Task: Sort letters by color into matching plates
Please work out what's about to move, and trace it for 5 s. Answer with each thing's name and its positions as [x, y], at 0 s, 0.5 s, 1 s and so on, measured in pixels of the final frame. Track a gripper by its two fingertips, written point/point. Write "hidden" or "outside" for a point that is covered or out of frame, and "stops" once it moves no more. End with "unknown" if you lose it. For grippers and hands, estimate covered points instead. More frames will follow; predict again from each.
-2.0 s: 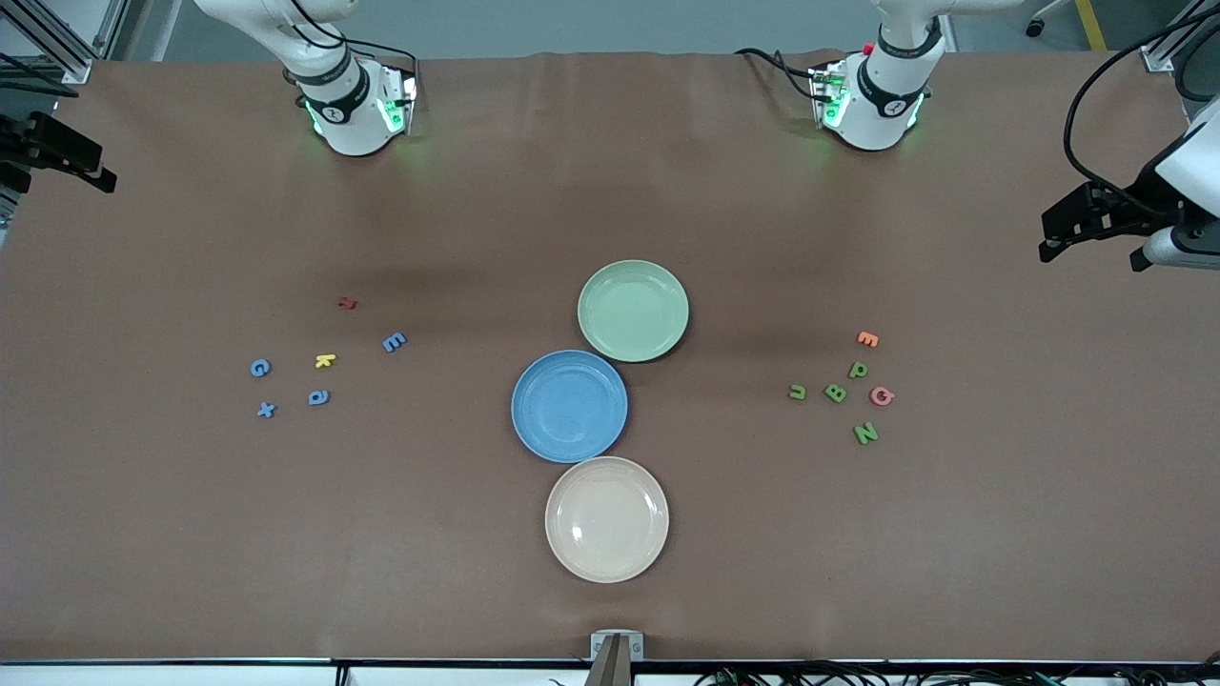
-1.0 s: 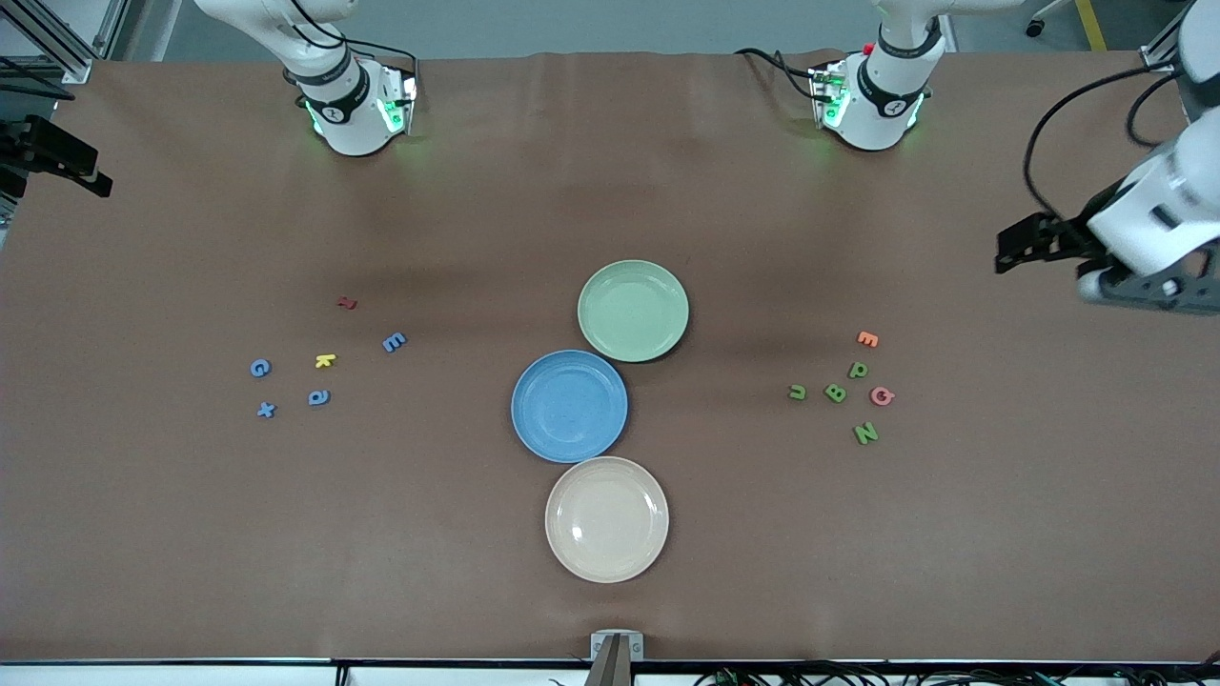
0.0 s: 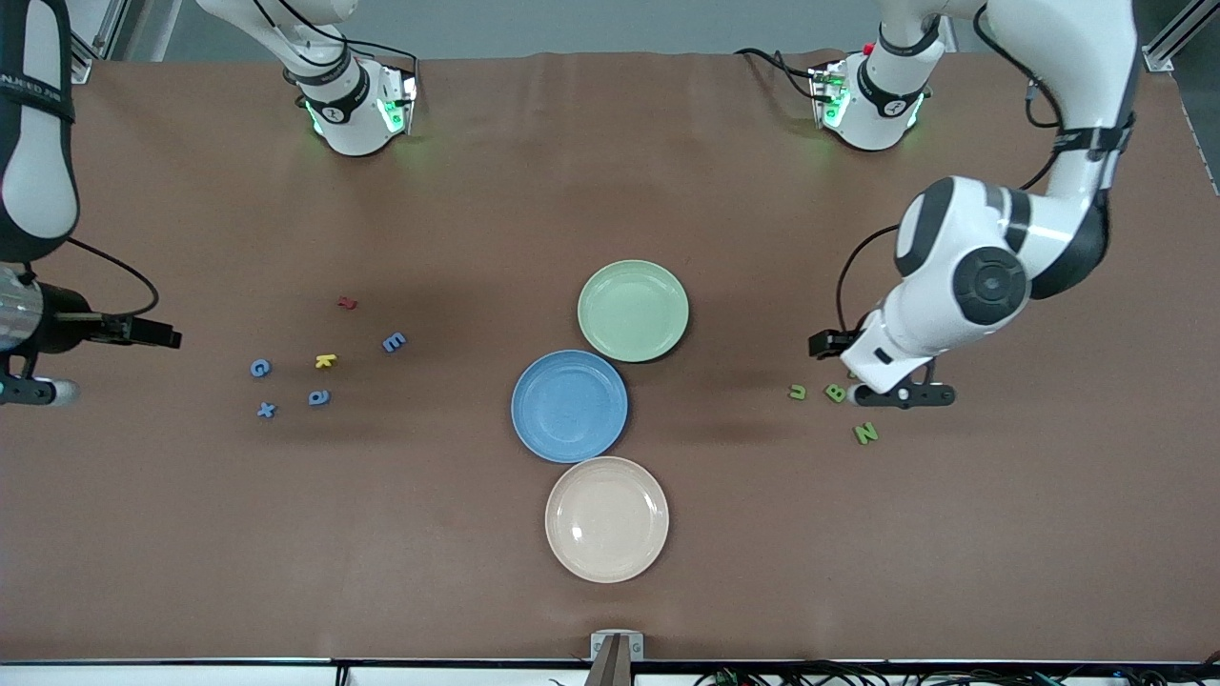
robot's left gripper: [820, 355]/[877, 355] [791, 369]/[841, 370] [780, 386]/[826, 387] [781, 394]/[820, 395] [781, 393]/[815, 395] [789, 396]/[806, 397] [789, 398]/[803, 398] [735, 355]/[750, 354] [666, 313]/[681, 310] [633, 301]/[647, 298] [617, 294]/[632, 291]
robot's right gripper: [119, 338]/[180, 342] [192, 375]/[245, 380] [247, 400]/[297, 402] [275, 399]/[323, 401] [289, 398]/[336, 399] [291, 397]/[338, 398] [303, 398]/[342, 398] [310, 400]/[335, 400] [314, 399]/[332, 399] [314, 399]/[332, 399] [319, 384]/[338, 385]

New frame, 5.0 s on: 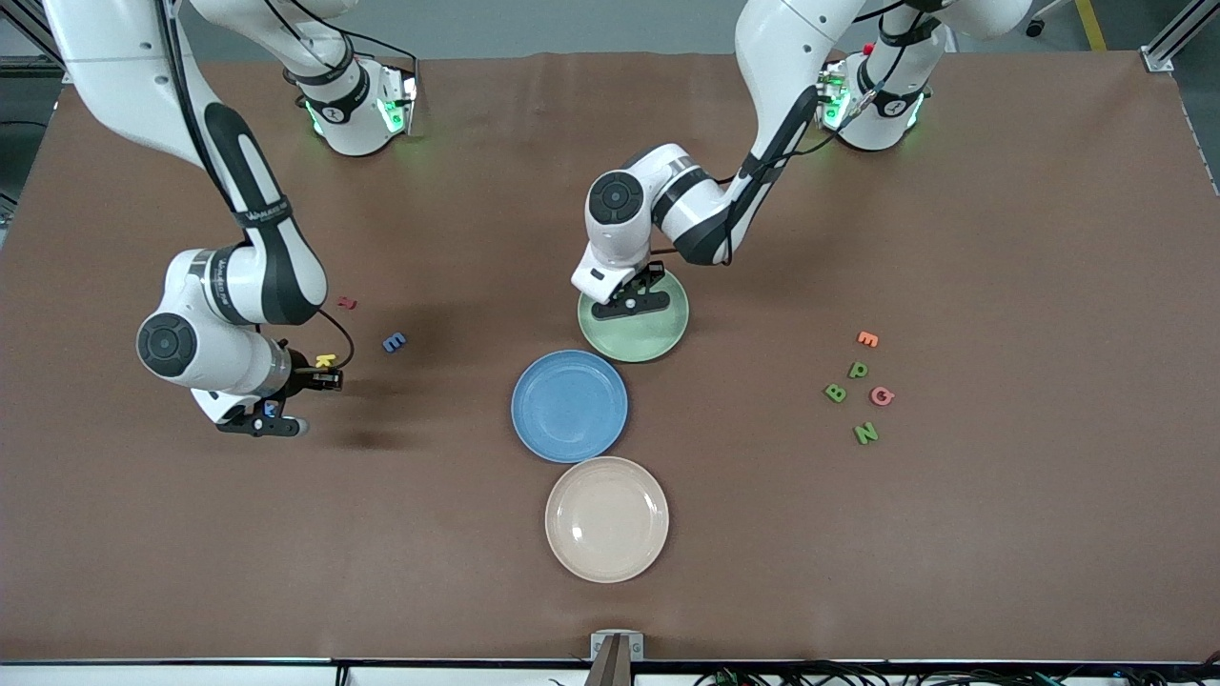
robot's left gripper: [617, 294]/[632, 291] [610, 313]/[657, 304] [687, 358]/[739, 350] [764, 383]/[817, 379] [796, 388]/[847, 388] [810, 391]/[860, 391] [809, 392]/[849, 393] [813, 394]/[841, 394] [817, 394]/[837, 395] [813, 395]/[833, 395] [753, 365]/[774, 364]
robot's right gripper: [320, 383]/[339, 384] [390, 372]/[410, 378] [496, 355]/[515, 363] [553, 370]/[570, 379] [565, 378]/[581, 387] [557, 377]/[585, 394] [544, 379]/[585, 403] [502, 383]/[545, 413] [429, 383]/[476, 413] [306, 387]/[359, 404] [229, 402]/[280, 411]

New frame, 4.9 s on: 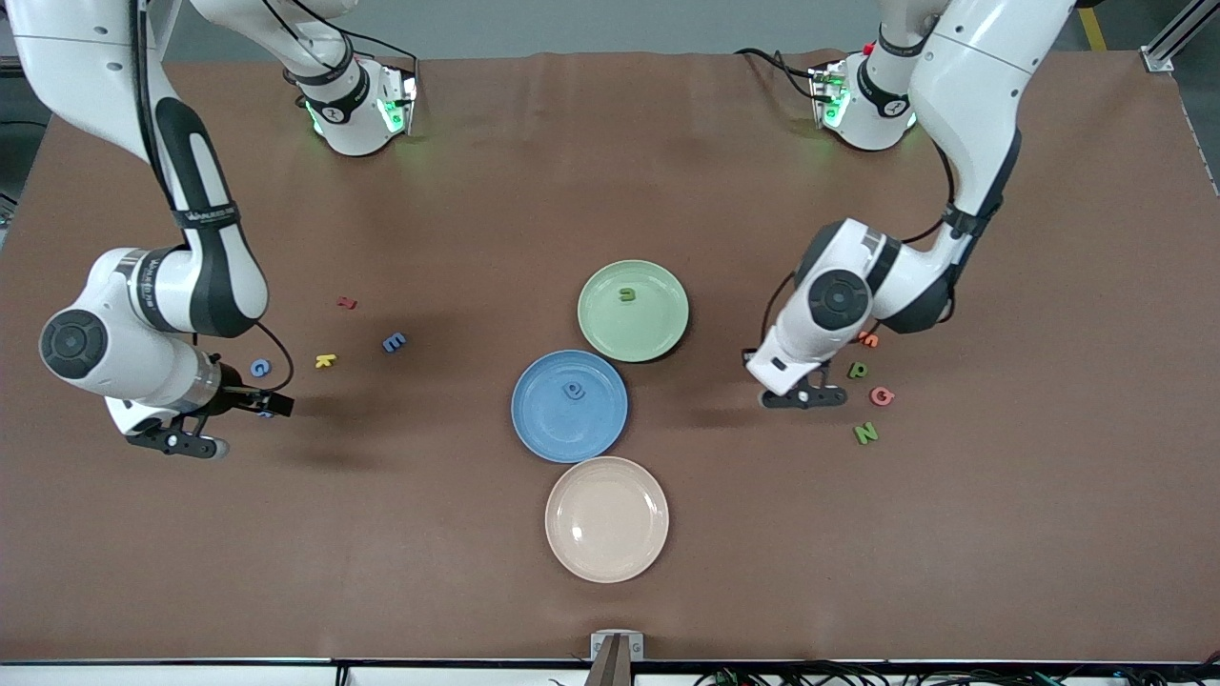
robot's left gripper: [761, 370]/[781, 369] [687, 325]/[707, 323] [655, 295]/[674, 293] [644, 283]/[663, 281] [627, 291]/[665, 289] [651, 331]/[702, 328] [749, 362]/[802, 359] [812, 369]/[864, 368] [839, 364]/[890, 365] [841, 366]/[883, 368] [836, 371]/[870, 373]
robot's right gripper: [235, 401]/[286, 411] [205, 410]/[254, 415] [232, 408]/[277, 412] [246, 409]/[278, 413] [254, 412]/[270, 413] [255, 412]/[269, 413] [264, 397]/[277, 399] [361, 385]/[374, 390] [490, 371]/[502, 380] [560, 376]/[570, 386] [597, 387]/[606, 398]

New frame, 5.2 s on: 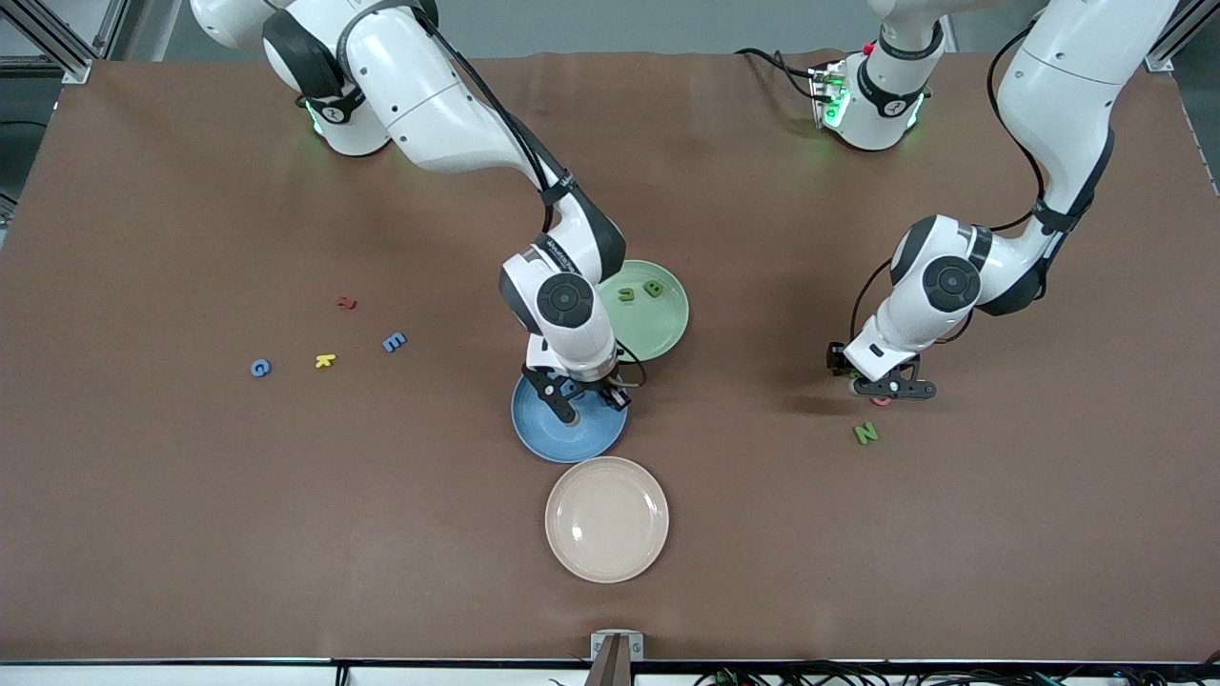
robot's left gripper: [837, 372]/[869, 373] [839, 372]/[867, 374] [845, 376]/[860, 376] [844, 380]/[859, 381] [797, 374]/[812, 373] [720, 351]/[735, 348] [641, 321]/[654, 317] [596, 308]/[609, 304] [590, 309]/[611, 302] [608, 336]/[654, 323] [721, 408]/[770, 395]
robot's right gripper: [603, 390]/[612, 400] [601, 389]/[616, 407] [589, 380]/[620, 415] [566, 375]/[603, 408] [494, 376]/[540, 404] [399, 353]/[448, 371] [354, 348]/[401, 359] [358, 342]/[403, 352] [369, 340]/[410, 349] [382, 345]/[400, 349] [384, 345]/[399, 349]

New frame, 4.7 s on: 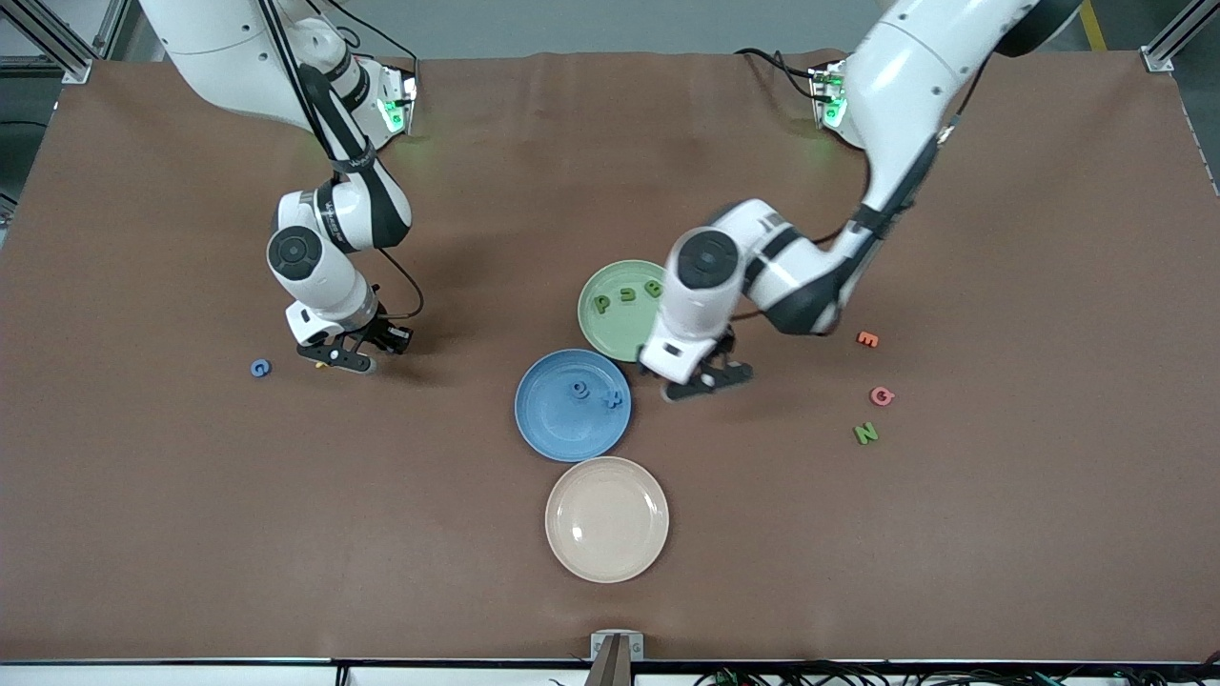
robot's left gripper: [659, 375]/[707, 362] [764, 424]/[813, 409] [831, 435]/[880, 422] [842, 434]/[890, 424] [845, 439]/[886, 430] [848, 441]/[880, 433] [851, 440]/[872, 435] [852, 439]/[869, 435] [782, 401]/[800, 397] [676, 341]/[693, 337] [645, 316]/[662, 312]
robot's right gripper: [383, 345]/[399, 349] [384, 345]/[399, 349] [417, 346]/[433, 352] [506, 363]/[521, 372] [555, 369]/[570, 379] [542, 371]/[565, 387] [532, 365]/[573, 393] [501, 369]/[545, 393] [391, 360]/[440, 376] [234, 361]/[286, 362] [196, 364]/[247, 362]

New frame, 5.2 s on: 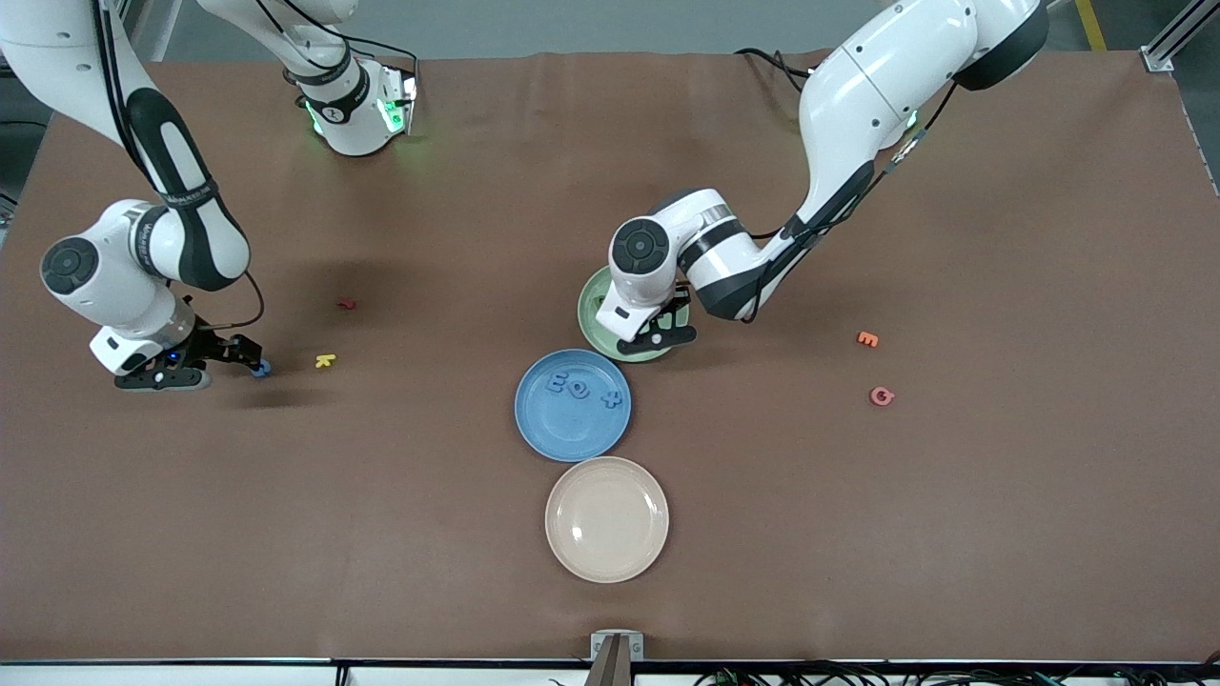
round blue letter G: [259, 368] [259, 368] [259, 368] [259, 368] hidden hidden hidden hidden hidden [572, 424] [572, 425]
robot's left gripper: [641, 316]/[658, 313] [634, 323]/[653, 320] [620, 335]/[667, 325] [662, 377]/[710, 363] [692, 396]/[743, 384] [777, 400]/[830, 394] [898, 397]/[954, 396] [1011, 365]/[1075, 360] [1038, 327]/[1107, 323] stops
robot's right gripper: [204, 369]/[254, 366] [219, 371]/[266, 368] [236, 371]/[273, 369] [247, 373]/[265, 372] [304, 371]/[322, 373] [438, 359]/[456, 366] [523, 367]/[539, 377] [541, 373]/[557, 384] [562, 401]/[577, 412] [551, 401]/[587, 426] [475, 394]/[526, 417]

